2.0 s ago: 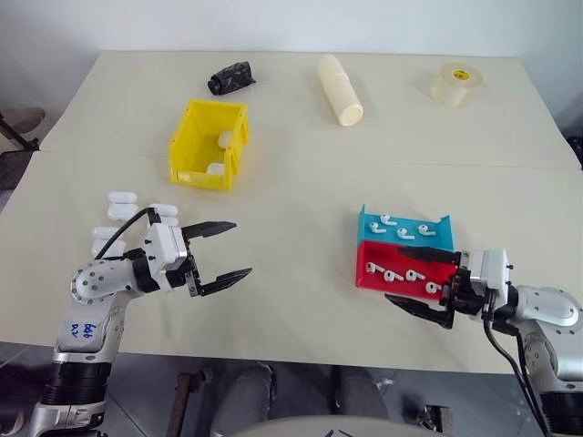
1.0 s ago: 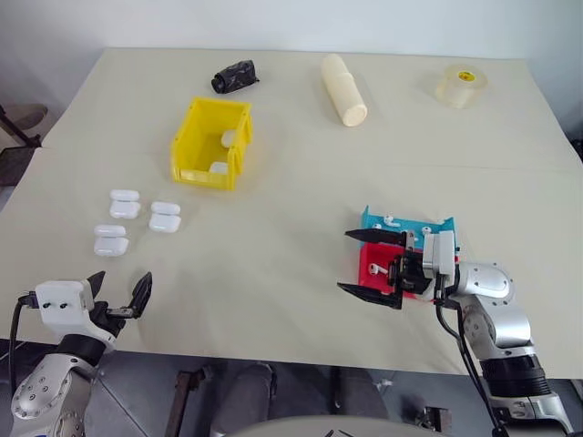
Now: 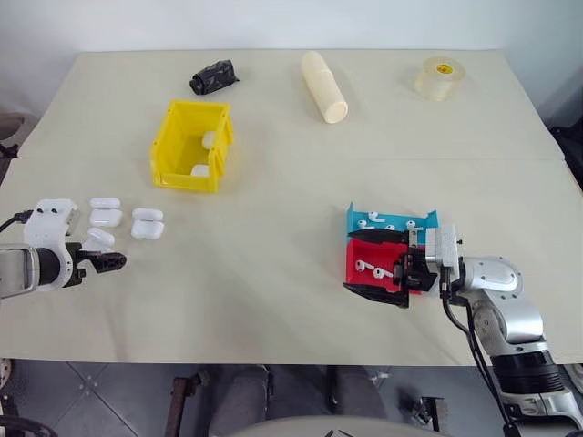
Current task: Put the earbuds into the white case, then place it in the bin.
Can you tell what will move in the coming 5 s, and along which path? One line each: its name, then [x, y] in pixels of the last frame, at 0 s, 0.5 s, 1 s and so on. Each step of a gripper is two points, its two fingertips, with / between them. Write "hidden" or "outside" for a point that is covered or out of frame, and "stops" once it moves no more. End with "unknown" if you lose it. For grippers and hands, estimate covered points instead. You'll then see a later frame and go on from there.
white earbud charging case: [97, 242] [97, 242] [97, 242] [97, 242] [95, 247] [147, 243] [256, 242] [322, 251] [329, 267] stops
white earbud: [414, 226] [413, 225] [412, 225] [412, 225] [406, 223] [409, 223] [418, 227] [418, 227] [422, 228] [428, 230] [428, 229]
left gripper: [80, 244]/[126, 260] [73, 242]/[115, 261] [77, 237]/[117, 253] [80, 239]/[116, 259] [79, 245]/[112, 263] [139, 240]/[166, 263] [249, 227]/[274, 266] [317, 231]/[340, 279] [327, 244]/[343, 292] stops
right gripper: [348, 234]/[343, 284] [344, 232]/[338, 282] [345, 230]/[337, 279] [347, 231]/[339, 280] [347, 231]/[339, 280] [363, 228]/[355, 276] [419, 239]/[403, 284] [495, 270]/[466, 313] [455, 261]/[438, 306] [434, 272]/[425, 313] [436, 275]/[429, 305]

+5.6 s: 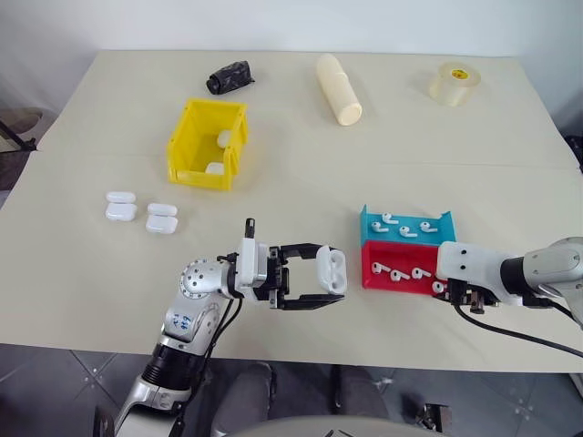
white earbud charging case: [332, 270] [332, 270] [327, 263] [325, 257] [324, 252] [324, 250] [325, 251] [328, 252] [329, 254] [330, 255] [334, 253]
white earbud: [440, 288] [440, 289] [414, 261] [355, 225] [336, 228] [335, 233] [334, 239] [334, 243] stops
left gripper: [331, 248]/[344, 297] [331, 248]/[344, 297] [326, 241]/[341, 290] [323, 238]/[338, 284] [322, 235]/[337, 280] [321, 233]/[337, 277] [322, 234]/[337, 280] [324, 235]/[339, 281] [325, 236]/[340, 280] [327, 237]/[341, 280] [330, 235]/[346, 276]
right gripper: [438, 278]/[434, 296] [437, 284]/[433, 294] [407, 253]/[404, 267] [353, 216]/[345, 230] [334, 218]/[325, 231] [333, 223]/[324, 236] [338, 219]/[324, 247] [360, 205]/[338, 253] [392, 200]/[371, 244] [424, 195]/[404, 236] [425, 192]/[414, 230]

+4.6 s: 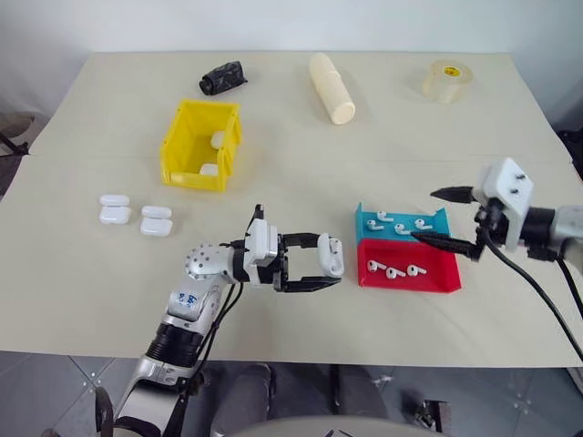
white earbud charging case: [331, 256] [334, 252] [334, 250] [334, 250] [334, 249] [333, 244] [334, 240] [335, 239] [333, 239] [336, 245] [340, 258]
white earbud: [335, 245] [338, 242] [338, 240] [338, 240] [338, 239] [337, 234] [338, 230] [339, 229] [338, 229] hidden hidden
white earbud: [423, 225] [424, 225] [423, 224] [423, 225] [416, 224] [387, 223] [361, 228] [345, 238] [340, 242] hidden hidden
left gripper: [327, 238]/[342, 280] [330, 235]/[346, 276] [331, 234]/[347, 274] [331, 234]/[347, 274] [330, 233]/[347, 273] [329, 227]/[345, 268] [329, 223]/[345, 264] [331, 223]/[346, 263] [330, 223]/[345, 263] [334, 228]/[345, 267] [341, 238]/[346, 276]
right gripper: [430, 194]/[411, 234] [425, 194]/[416, 231] [424, 204]/[422, 232] [422, 215]/[420, 229] [414, 217]/[412, 229] [386, 216]/[381, 231] [361, 222]/[354, 237] [345, 233]/[338, 245] [344, 232]/[334, 253] [340, 234]/[333, 257] [330, 243]/[328, 249]

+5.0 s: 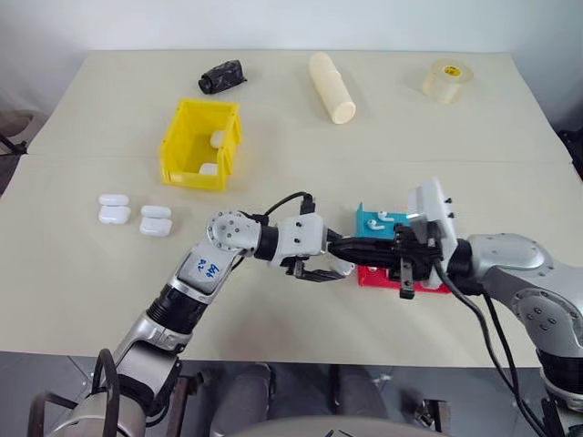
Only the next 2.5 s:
white earbud charging case: [340, 258] [321, 240] [252, 199] [183, 172] [189, 165] [194, 158]
left gripper: [341, 238]/[346, 276] [320, 223]/[328, 258] [243, 190]/[267, 212] [170, 180]/[202, 190] [176, 196]/[201, 220] [182, 212]/[201, 250]
right gripper: [330, 243]/[328, 249] [357, 244]/[354, 252] [382, 218]/[371, 245] [388, 208]/[368, 255] [391, 214]/[374, 261] [394, 220]/[379, 267]

